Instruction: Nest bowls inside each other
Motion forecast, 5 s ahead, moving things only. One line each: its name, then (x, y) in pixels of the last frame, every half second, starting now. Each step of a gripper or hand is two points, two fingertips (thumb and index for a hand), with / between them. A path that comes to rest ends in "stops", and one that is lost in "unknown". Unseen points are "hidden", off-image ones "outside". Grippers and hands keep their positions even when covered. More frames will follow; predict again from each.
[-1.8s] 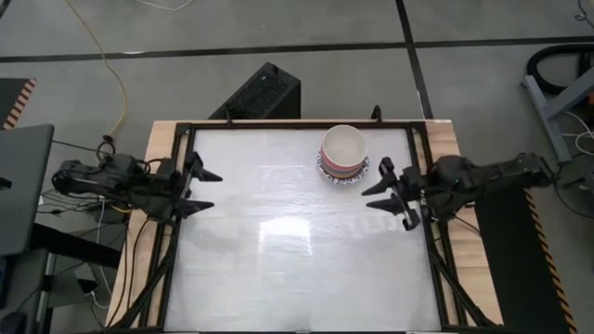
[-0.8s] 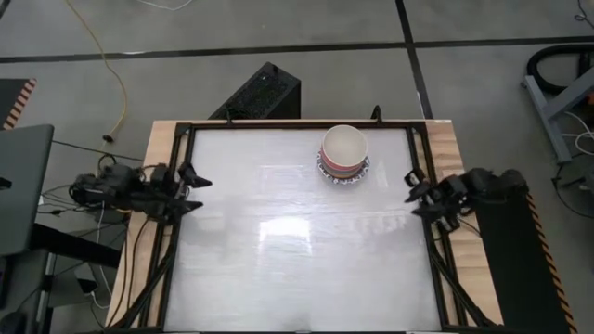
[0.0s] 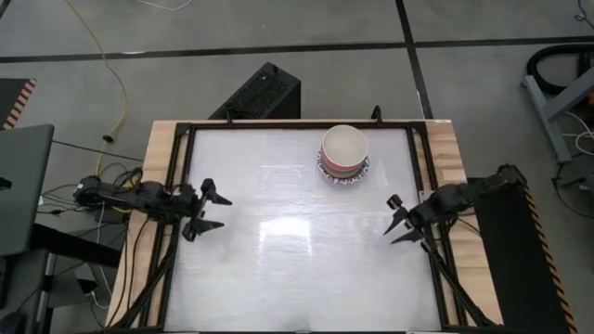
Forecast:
robot's left gripper: (231, 204)/(224, 224) (233, 200)/(230, 220) (234, 187)/(234, 205) (233, 180)/(234, 198) (233, 181)/(234, 199) (233, 183)/(234, 201) (233, 180)/(234, 196) stops
robot's right gripper: (392, 243)/(385, 234) (382, 236)/(377, 226) (375, 217)/(372, 207) (370, 205)/(369, 195) stops

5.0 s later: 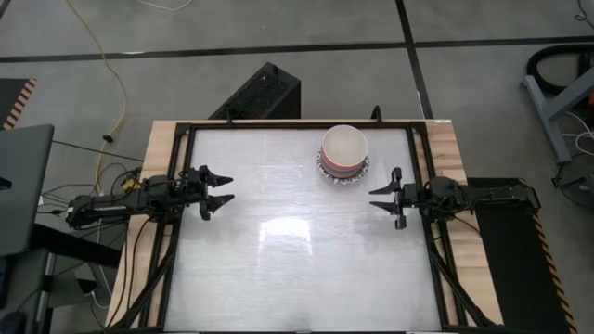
human hand: outside outside outside (0, 332)/(5, 326) (0, 332)/(7, 322) (1, 332)/(13, 319) (2, 332)/(18, 317) stops

